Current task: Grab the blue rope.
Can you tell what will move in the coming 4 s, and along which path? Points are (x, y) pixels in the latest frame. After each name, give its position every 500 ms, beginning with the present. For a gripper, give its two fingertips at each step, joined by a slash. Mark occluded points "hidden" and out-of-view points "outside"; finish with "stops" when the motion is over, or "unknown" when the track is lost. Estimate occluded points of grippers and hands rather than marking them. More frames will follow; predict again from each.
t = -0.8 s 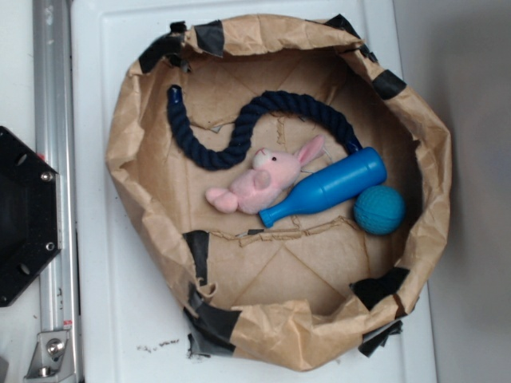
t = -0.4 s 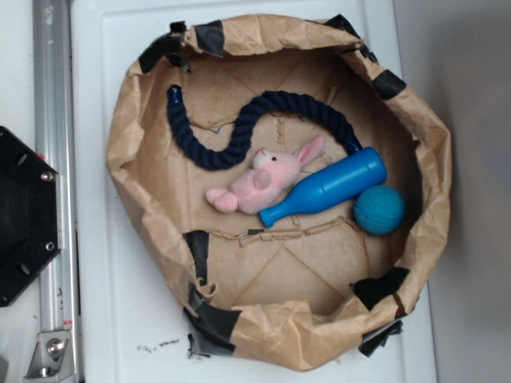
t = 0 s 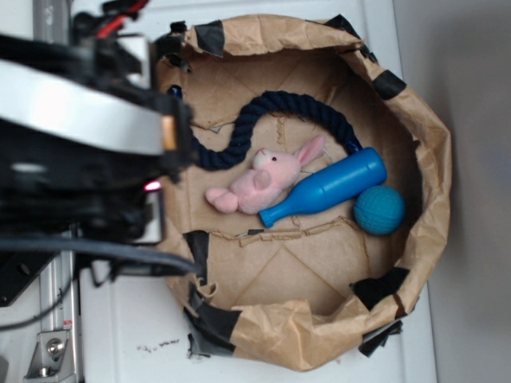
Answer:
dark blue rope: (255, 128) (255, 128) (255, 128) (257, 128) (258, 128) (258, 128) (258, 127) (257, 126) (284, 162)
pink plush bunny: (263, 178) (263, 178) (263, 178) (262, 178) (260, 177) (258, 175) (256, 172) (255, 167) (257, 176)
black robot gripper: (158, 217)/(150, 68) (231, 202)/(263, 94) (243, 148)/(292, 104) (262, 138)/(311, 90) (273, 140)/(319, 91) (284, 142)/(328, 93) (291, 138)/(327, 96) (293, 128)/(315, 102) (323, 175)/(345, 147)

